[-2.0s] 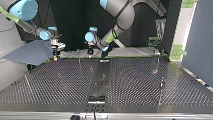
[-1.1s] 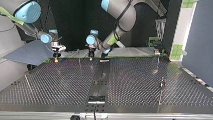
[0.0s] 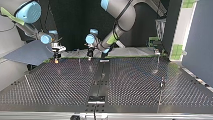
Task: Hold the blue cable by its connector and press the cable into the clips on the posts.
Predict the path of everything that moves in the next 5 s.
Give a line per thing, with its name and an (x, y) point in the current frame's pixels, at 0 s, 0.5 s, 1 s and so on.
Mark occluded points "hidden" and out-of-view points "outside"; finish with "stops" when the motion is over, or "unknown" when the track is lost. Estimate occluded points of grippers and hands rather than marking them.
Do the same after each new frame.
blue cable: (121, 61) (121, 58) (122, 52) (123, 49) stops
robot's left gripper: (89, 59) (88, 59) (88, 52) (83, 48) (83, 41) (83, 42) (82, 44) (81, 44) (81, 45) (81, 46) (81, 48)
robot's right gripper: (59, 61) (59, 61) (61, 60) (63, 59) (63, 58) stops

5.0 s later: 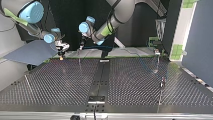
robot's left gripper: (81, 48) (81, 47) (81, 47) (82, 47) (83, 46) (84, 43) (83, 40) (83, 36) (83, 34) (83, 38) (88, 41)
robot's right gripper: (64, 58) (63, 58) (63, 58) (63, 58) (63, 55) (62, 54) (66, 48) (66, 46) (67, 47) stops

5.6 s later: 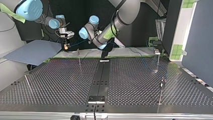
robot's left gripper: (90, 41) (90, 46) (91, 49) (93, 45) (93, 42) (96, 41) (94, 42) (98, 38) (96, 37) (97, 36) (100, 34)

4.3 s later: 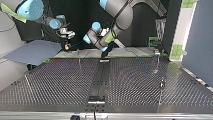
blue cable: (124, 47) (124, 48) (123, 49) (123, 46) (123, 46) (122, 45) (122, 46) (121, 51) stops
robot's left gripper: (97, 37) (99, 35) (99, 34) (99, 33) (98, 36) (95, 38) (91, 41) (85, 45) (86, 45) (87, 45) (85, 49)
robot's right gripper: (69, 47) (69, 47) (69, 48) (69, 48) (69, 48) (66, 49) (63, 49) (61, 50) (59, 51) (60, 51) (58, 52)

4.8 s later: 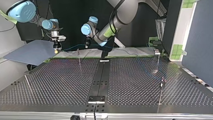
blue cable: (121, 50) (121, 52) (120, 53) (120, 52) (120, 54) (120, 53) (120, 53) (120, 56) (120, 59) (120, 62) (120, 63)
robot's left gripper: (87, 47) (84, 51) (83, 53) (84, 51) (83, 52) (83, 51) (83, 53) (85, 54) (86, 57) (88, 59) (90, 61)
robot's right gripper: (59, 52) (58, 53) (58, 53) (59, 53) (59, 53) (58, 53) (57, 53) (58, 54) (58, 55) (58, 57) (58, 59)

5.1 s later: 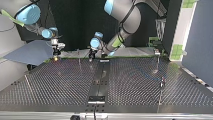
blue cable: (120, 63) (120, 63) (120, 63) (119, 62) (119, 58) (120, 54) (121, 51) stops
robot's left gripper: (91, 61) (92, 62) (93, 63) (94, 63) (89, 56) (86, 55) (88, 53) (86, 49) (81, 47) (81, 47) (80, 49)
robot's right gripper: (58, 59) (57, 61) (58, 62) (55, 65) (53, 62) (58, 60) (62, 60) (63, 60) stops

